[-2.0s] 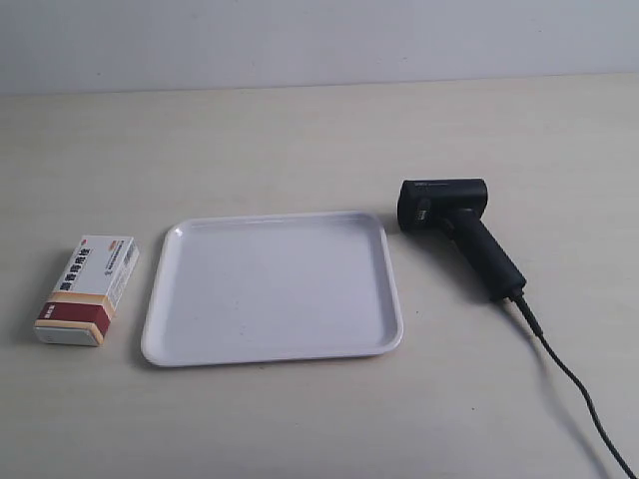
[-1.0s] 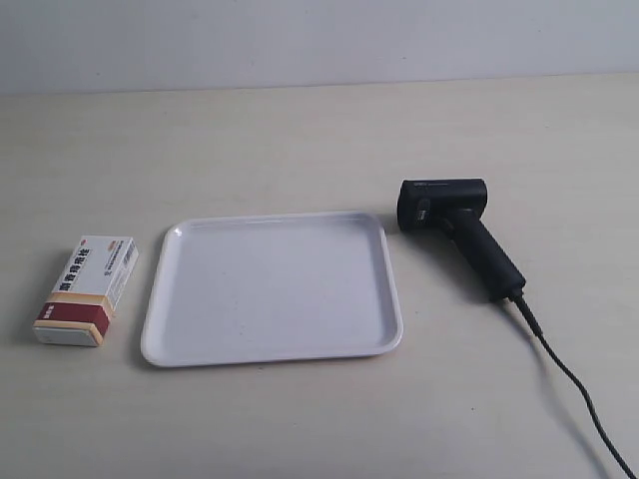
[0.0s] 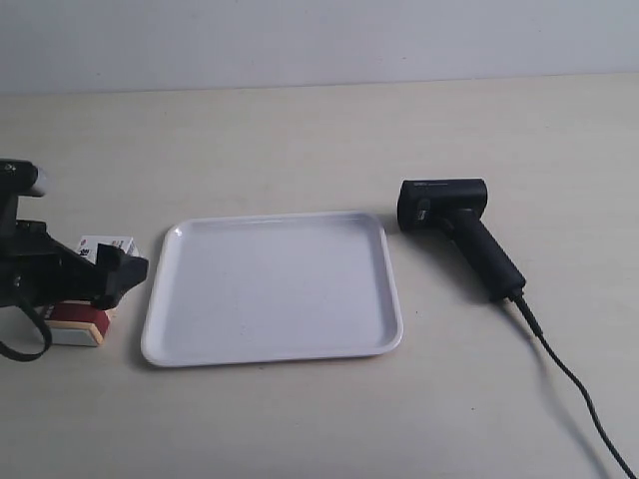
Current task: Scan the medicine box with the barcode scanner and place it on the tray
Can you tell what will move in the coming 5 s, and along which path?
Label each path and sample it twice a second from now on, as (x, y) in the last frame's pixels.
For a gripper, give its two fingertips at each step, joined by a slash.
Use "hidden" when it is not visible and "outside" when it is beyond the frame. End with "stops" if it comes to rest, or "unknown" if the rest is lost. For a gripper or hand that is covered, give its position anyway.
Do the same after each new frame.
white and red medicine box: (87, 289) (94, 291) (109, 191) (166, 214) (224, 237) (217, 248) (214, 255) (219, 259) (233, 261) (240, 270) (240, 276)
black corded barcode scanner: (462, 232) (462, 232) (462, 232) (462, 232) (462, 232) (467, 234) (482, 218) (496, 213) (483, 236) (469, 239) (467, 235)
robot's left gripper: (64, 261)/(145, 272) (78, 279)/(143, 299) (91, 172)/(135, 195) (200, 181)/(218, 221) (231, 209)/(242, 259) (226, 229)/(236, 276) (215, 231)/(227, 276) (229, 236)/(236, 284) (235, 227)/(252, 266) (241, 250)/(260, 286) (232, 216)/(263, 286)
robot's right gripper: outside outside outside outside (444, 212)/(519, 207) (434, 229)/(483, 214) (458, 216)/(505, 191) (464, 226)/(510, 199) (457, 229)/(506, 210) (441, 238)/(488, 224) (442, 201)/(514, 189)

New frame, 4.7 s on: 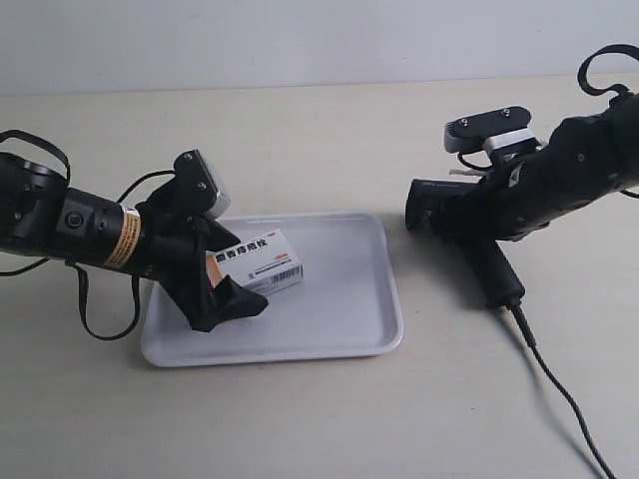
robot's left gripper: (239, 252)/(264, 305) (224, 166)/(248, 205) (77, 206)/(80, 207) outside outside outside outside stops
robot's right gripper: (440, 236)/(488, 225) (517, 102)/(545, 99) outside outside outside outside outside outside outside outside outside

